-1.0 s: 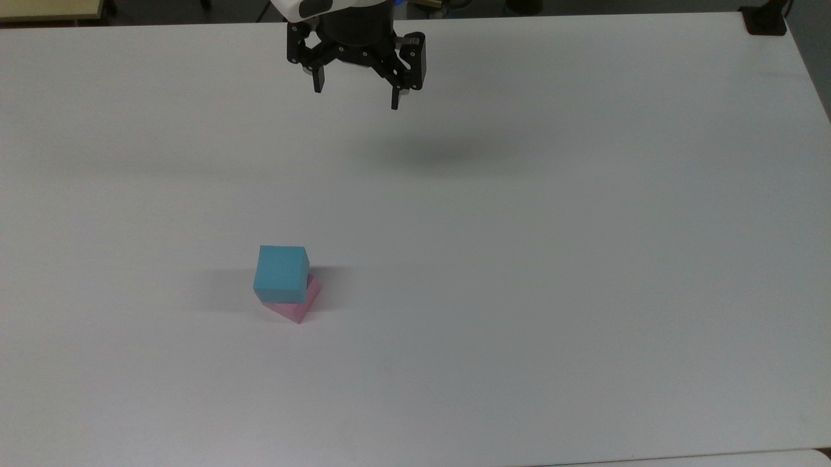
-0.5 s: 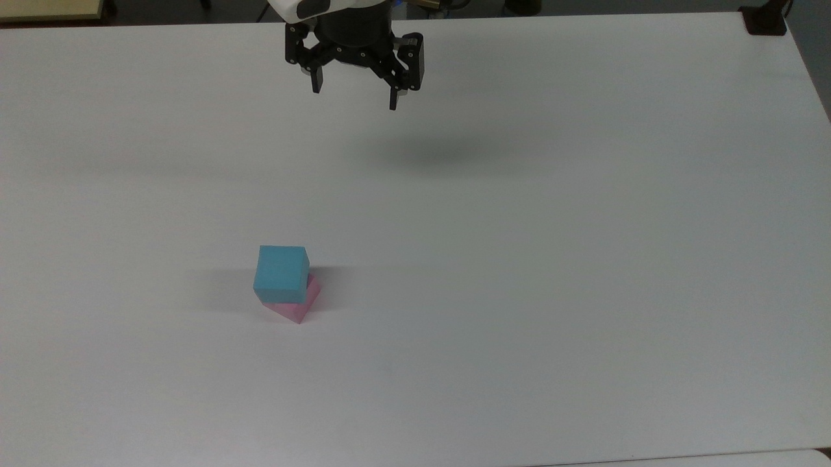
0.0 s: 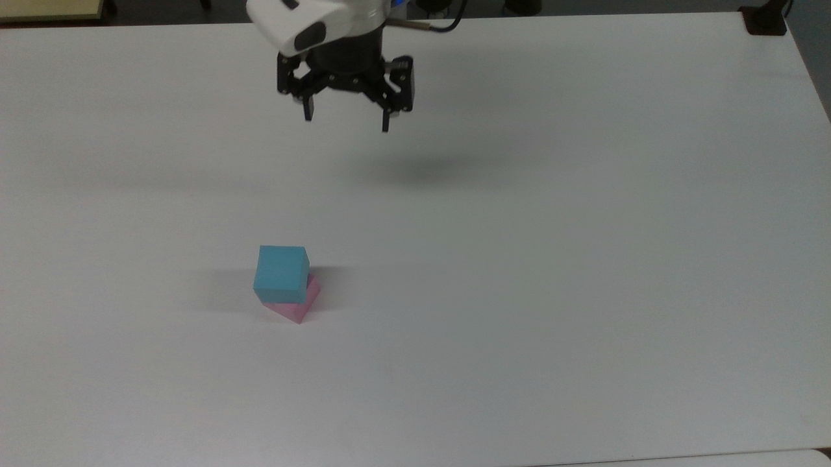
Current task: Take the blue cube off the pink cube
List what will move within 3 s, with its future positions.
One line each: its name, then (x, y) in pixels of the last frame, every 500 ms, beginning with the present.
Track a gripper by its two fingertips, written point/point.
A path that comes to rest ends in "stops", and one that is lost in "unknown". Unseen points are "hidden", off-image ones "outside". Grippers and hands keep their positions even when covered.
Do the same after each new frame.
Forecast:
blue cube: (282, 275) (282, 275) (282, 275) (282, 275) (297, 278) (386, 271) (391, 267)
gripper: (311, 119)/(380, 128) (283, 212)/(348, 220) (256, 246)/(319, 255) (260, 265)/(317, 273) (280, 271)/(319, 276) (373, 265)/(408, 271) (364, 253)/(422, 265)

